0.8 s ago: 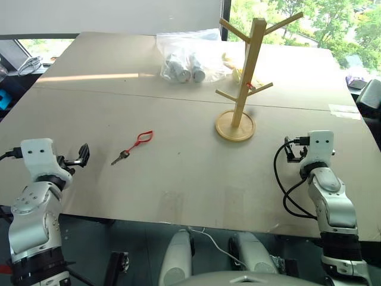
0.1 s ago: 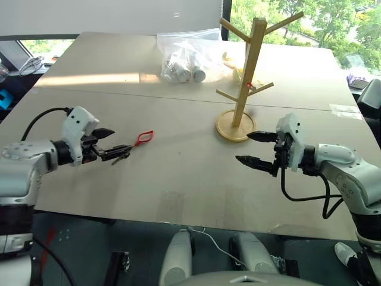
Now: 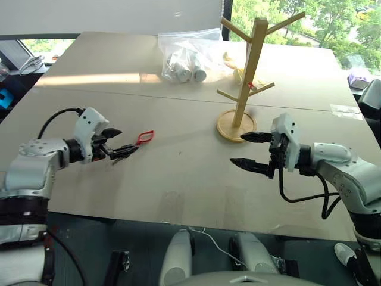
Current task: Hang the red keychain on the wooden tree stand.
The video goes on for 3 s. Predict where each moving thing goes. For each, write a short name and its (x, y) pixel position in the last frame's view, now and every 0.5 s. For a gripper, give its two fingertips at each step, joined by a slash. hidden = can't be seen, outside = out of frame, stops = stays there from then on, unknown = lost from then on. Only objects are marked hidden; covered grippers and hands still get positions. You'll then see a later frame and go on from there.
red keychain with keys: (135, 146) (135, 146) (161, 131) (211, 107) (225, 104) (238, 101) (246, 101)
left gripper: (140, 146)/(122, 132) (141, 145)/(133, 138) (163, 131)/(160, 127) (210, 105)/(208, 101) (214, 109)/(208, 96) (219, 112)/(207, 90) (205, 111)/(188, 85)
right gripper: (230, 160)/(240, 136) (228, 162)/(238, 138) (241, 153)/(259, 133) (260, 140)/(286, 125) (262, 138)/(288, 123) (264, 136)/(291, 121) (267, 135)/(292, 118)

